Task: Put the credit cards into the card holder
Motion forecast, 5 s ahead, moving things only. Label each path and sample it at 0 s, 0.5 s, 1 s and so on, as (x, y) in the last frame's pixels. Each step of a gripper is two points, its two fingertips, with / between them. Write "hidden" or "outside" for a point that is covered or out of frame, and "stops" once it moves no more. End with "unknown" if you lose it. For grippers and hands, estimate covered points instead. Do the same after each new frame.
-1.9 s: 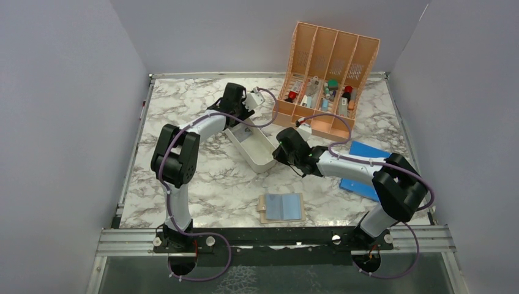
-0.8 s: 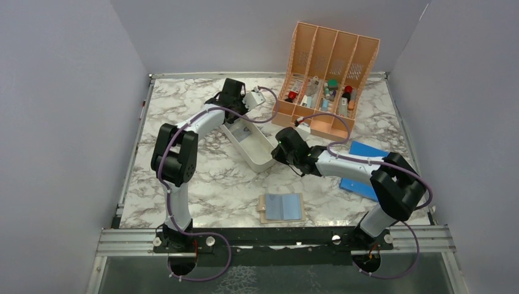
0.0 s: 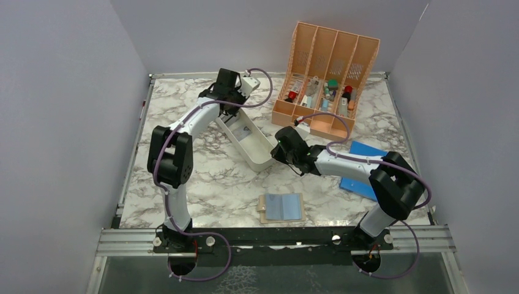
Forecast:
grey credit card: (232, 115) (242, 101) (250, 132) (259, 163) (266, 186) (270, 195) (273, 205) stops
robot's left gripper: (237, 108)/(237, 108) (246, 96)/(246, 96) (240, 121)/(240, 121) (252, 154)/(252, 154) (266, 183)/(266, 183) (274, 198)/(274, 198) stops
robot's right gripper: (272, 153)/(275, 154) (269, 154)/(277, 157) (271, 157)/(287, 161) (289, 188)/(302, 189) (292, 198)/(300, 198) (295, 202)/(301, 203) stops

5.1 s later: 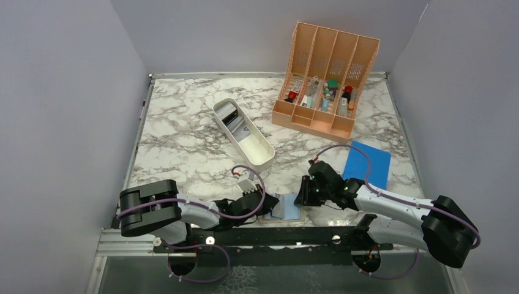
grey credit card: (277, 207) (283, 207) (284, 207) (286, 207) (288, 207) (289, 207) (293, 208) stops
robot's left gripper: (278, 199)/(278, 199) (279, 200)/(283, 199) (275, 201)/(281, 199) (280, 200)/(286, 199) (281, 202)/(288, 201) (282, 203)/(289, 201) (282, 204)/(289, 203) (288, 207)/(294, 205) (289, 207)/(296, 205) (280, 203)/(287, 202) (271, 206)/(272, 206)
robot's right gripper: (295, 202)/(300, 203) (295, 202)/(300, 203) (296, 202)/(301, 202) (296, 202)/(300, 202) (295, 201)/(298, 201) (298, 198)/(302, 199) (308, 200)/(312, 201) (305, 202)/(308, 203) (303, 200)/(306, 201) (304, 198)/(310, 200) (296, 202)/(302, 202)

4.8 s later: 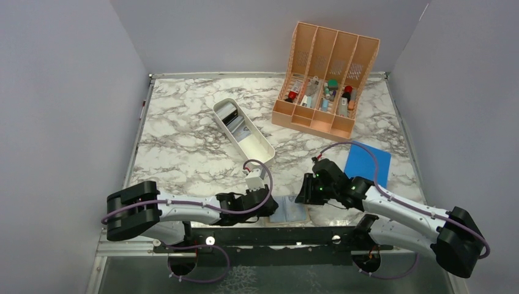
grey credit card: (296, 209) (293, 209) (290, 209) (288, 208) (287, 207) (284, 206) (281, 206) (279, 206) (277, 207) stops
robot's left gripper: (276, 204)/(277, 204) (271, 205)/(272, 205) (270, 204)/(271, 204) (270, 204)/(271, 204) (270, 204)/(271, 204) (269, 204)/(271, 204) (269, 204)/(271, 204) (267, 204)/(269, 204) (267, 204)/(268, 204) (266, 204)/(268, 204) (263, 199)/(265, 199)
robot's right gripper: (296, 200)/(302, 201) (294, 205)/(300, 205) (291, 207)/(296, 207) (287, 206)/(292, 207) (284, 205)/(289, 206) (283, 207)/(284, 207) (281, 206)/(282, 206) (279, 206)/(281, 207) (278, 207)/(279, 207) (278, 208)/(279, 208) (283, 205)/(284, 205)

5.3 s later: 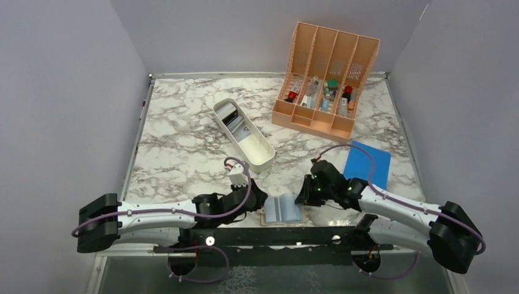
robot's left gripper: (263, 194)/(266, 194) (259, 179)/(264, 179) (253, 124)/(262, 128) (230, 109)/(245, 122) (226, 109)/(240, 122) (227, 113)/(239, 127) (221, 105)/(231, 116) (226, 109)/(231, 115) (227, 109)/(231, 114) (229, 110)/(230, 112) (230, 107)/(232, 109)
robot's right gripper: (296, 202)/(299, 202) (292, 195)/(299, 196) (290, 193)/(299, 192) (288, 192)/(298, 192) (277, 166)/(286, 172) (265, 159)/(273, 164) (266, 158)/(270, 161) stops

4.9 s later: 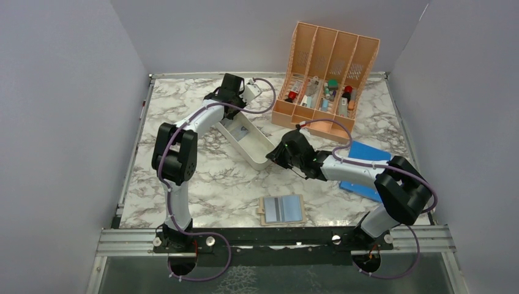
robot's left gripper: (229, 109)/(231, 111) (230, 107)/(232, 109) (223, 111)/(234, 125) (223, 109)/(230, 117) (227, 112)/(230, 115) (231, 114)/(231, 114) (233, 114)/(233, 115) (230, 109)/(234, 115) (225, 111)/(234, 123) (218, 107)/(227, 119) (220, 107)/(225, 113)

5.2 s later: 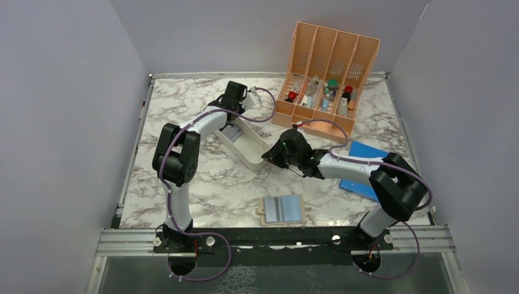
grey credit card with black stripe: hidden hidden hidden hidden hidden (247, 129) (266, 172) (279, 200) (278, 205) (275, 207) (275, 208)
robot's left gripper: (222, 110)/(224, 113) (225, 112)/(225, 112) (227, 113)/(227, 113) (230, 107)/(230, 107) (235, 93)/(235, 93) (249, 119)/(249, 119) (271, 169)/(271, 169) (280, 193)/(280, 193) (274, 196)/(274, 196) (271, 197)/(271, 197) (273, 200)/(273, 200)
robot's right gripper: (263, 158)/(266, 160) (263, 158)/(265, 160) (262, 158)/(265, 160) (260, 160)/(267, 164) (261, 163)/(277, 169) (275, 174)/(289, 177) (290, 193)/(302, 194) (295, 201)/(307, 201) stops

